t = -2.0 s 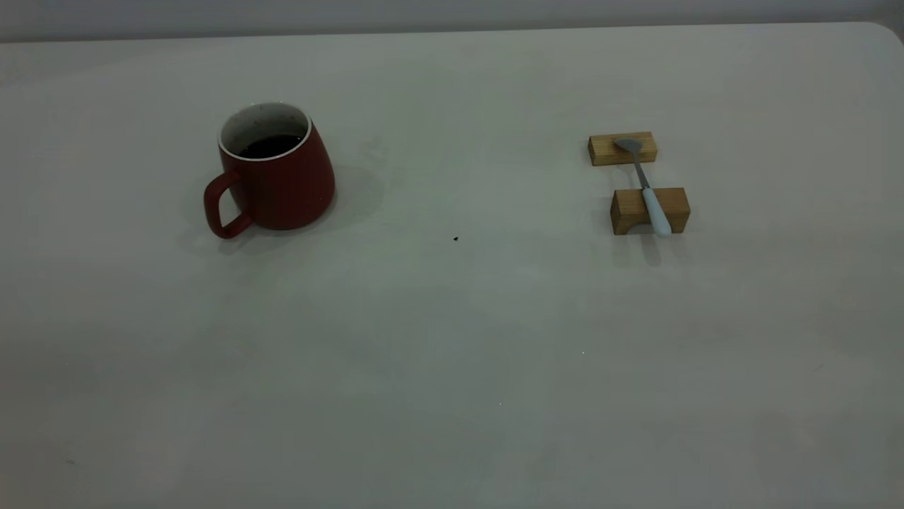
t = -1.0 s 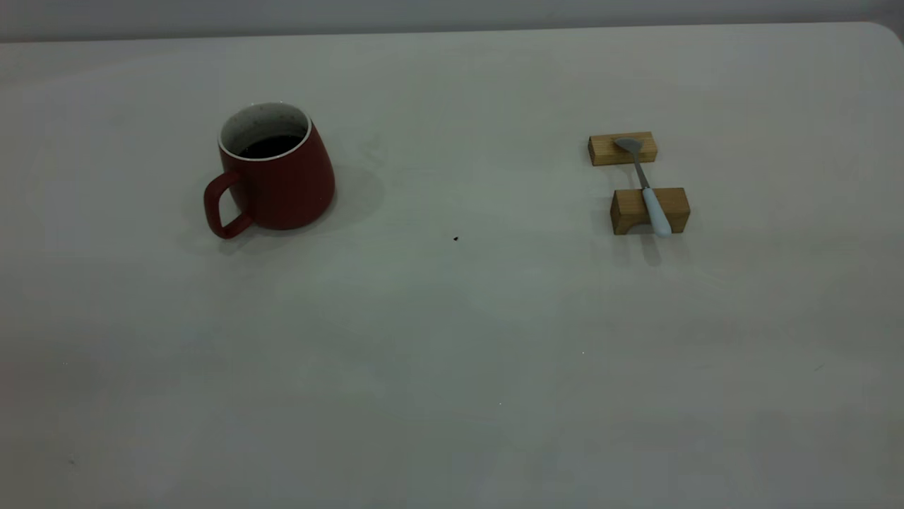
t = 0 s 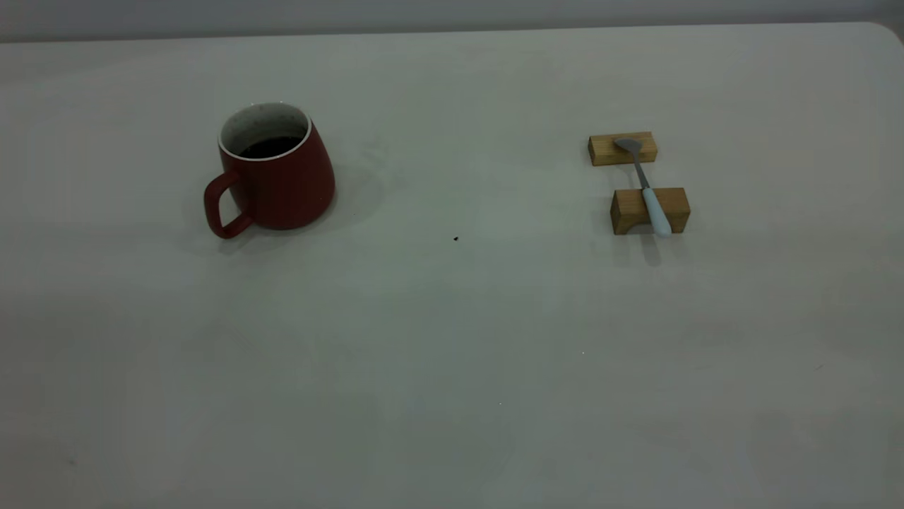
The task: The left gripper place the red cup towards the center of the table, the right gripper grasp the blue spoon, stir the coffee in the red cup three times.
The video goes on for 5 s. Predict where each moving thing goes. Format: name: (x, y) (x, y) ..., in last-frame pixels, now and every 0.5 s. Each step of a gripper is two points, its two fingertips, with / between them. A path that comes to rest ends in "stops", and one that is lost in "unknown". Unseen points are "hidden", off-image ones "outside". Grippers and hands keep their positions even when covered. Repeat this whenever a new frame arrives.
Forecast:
red cup: (274, 170) (274, 170) (274, 170) (274, 170) (274, 170) (299, 170) (330, 171) (380, 173) (430, 175) (442, 175) (442, 175)
robot's left gripper: outside outside outside/(37, 97) (94, 65)/(134, 84) (154, 107)/(146, 146) (229, 142)/(215, 182) (300, 150)/(288, 191) (392, 143)/(387, 187) outside/(321, 15) outside outside

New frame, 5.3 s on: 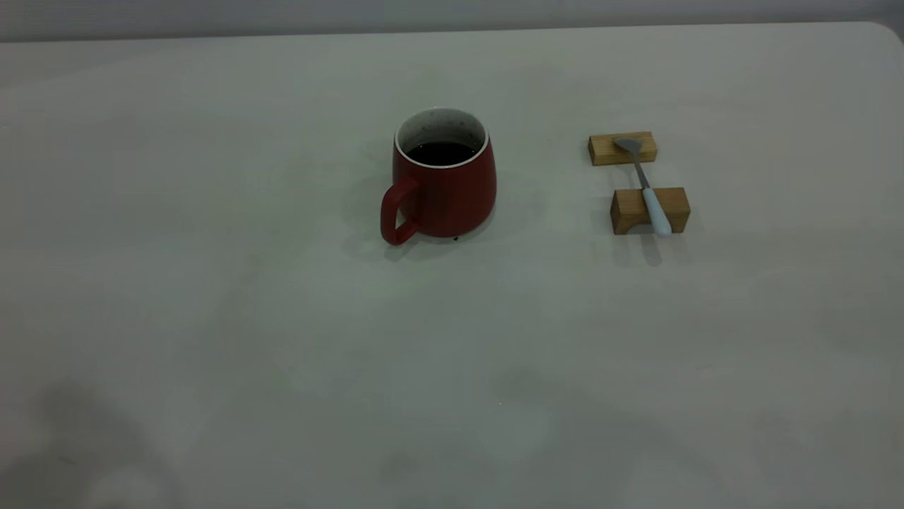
blue-handled spoon: (646, 187) (646, 187) (646, 187) (646, 187) (646, 187) (646, 187) (646, 187) (646, 187) (646, 187) (646, 187) (667, 160)
robot's right gripper: outside outside outside outside outside outside (722, 91)/(786, 117) (634, 181)/(696, 186) (641, 199)/(701, 197) (636, 239)/(694, 237) (653, 246)/(679, 245)

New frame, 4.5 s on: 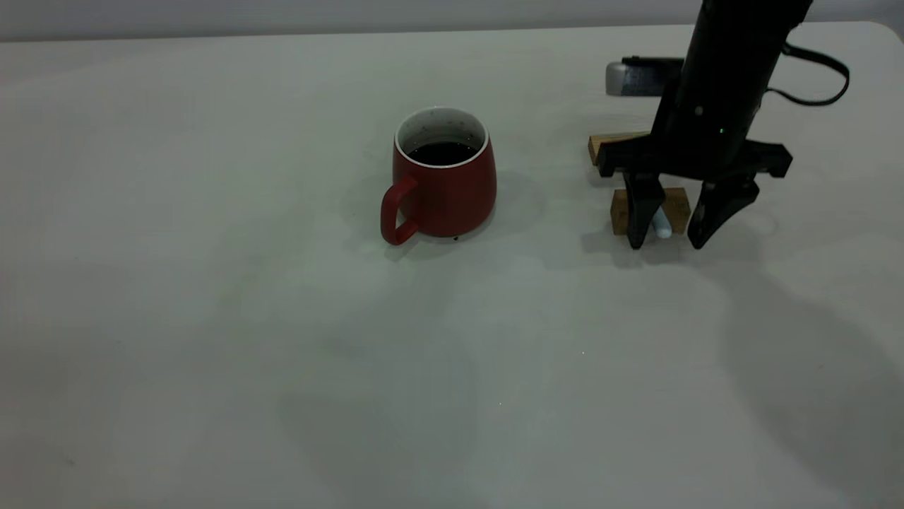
blue-handled spoon: (646, 187) (668, 159) (641, 111) (512, 40) (449, 31) (450, 81) (447, 113) (435, 120) (428, 126) (455, 116) (420, 117)
robot's right gripper: (636, 240)/(694, 238) (655, 246)/(677, 245) (646, 175)/(660, 177) (439, 68)/(447, 81) outside outside/(384, 10) (405, 86)/(404, 96) (388, 70)/(387, 79) (370, 78)/(369, 88) (412, 74)/(410, 83) (352, 71)/(351, 81)

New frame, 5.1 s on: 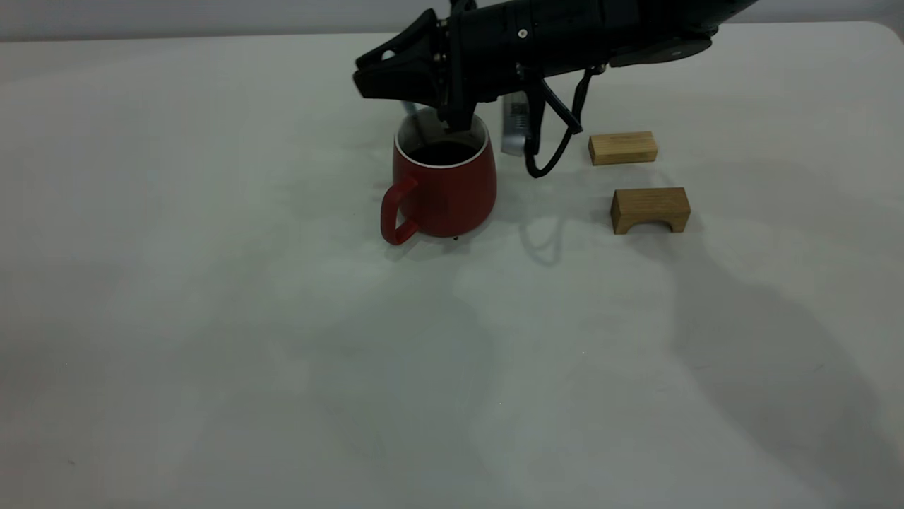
blue-handled spoon: (414, 117) (425, 113) (415, 147) stops
robot's right gripper: (363, 73)/(361, 82) (375, 70)/(373, 79) (372, 82)/(371, 112) (428, 124)/(466, 162) outside outside outside outside outside outside outside

